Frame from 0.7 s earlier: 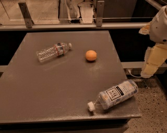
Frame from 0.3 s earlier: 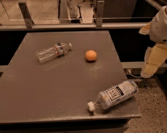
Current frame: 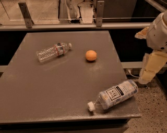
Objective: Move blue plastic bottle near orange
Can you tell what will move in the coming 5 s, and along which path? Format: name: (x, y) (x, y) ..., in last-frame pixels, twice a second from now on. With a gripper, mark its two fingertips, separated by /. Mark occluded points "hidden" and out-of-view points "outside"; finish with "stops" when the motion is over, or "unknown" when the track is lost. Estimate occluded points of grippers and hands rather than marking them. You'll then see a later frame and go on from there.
plastic bottle with blue and white label: (115, 95) (115, 95) (115, 95) (115, 95) (115, 95) (113, 95) (112, 94) (117, 87) (119, 78) (117, 69) (113, 66)
robot gripper: (135, 36)/(142, 82) (123, 48)/(136, 96) (117, 57)/(134, 104) (115, 63)/(133, 110) (113, 71)/(129, 111) (114, 80)/(124, 104) (115, 83)/(121, 102) (120, 77)/(126, 94) (122, 68)/(127, 85) (121, 60)/(125, 75) (116, 57)/(120, 73)

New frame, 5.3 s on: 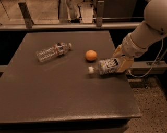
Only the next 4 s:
plastic bottle with blue and white label: (110, 66) (107, 64) (105, 63) (104, 62) (104, 62) (104, 60) stops
robot gripper: (113, 57)/(117, 72) (109, 55)/(114, 70) (108, 54)/(112, 69) (107, 53)/(111, 68) (106, 53)/(111, 68) (105, 51)/(111, 68) (106, 47)/(115, 69) (109, 43)/(122, 70) (112, 38)/(129, 72)

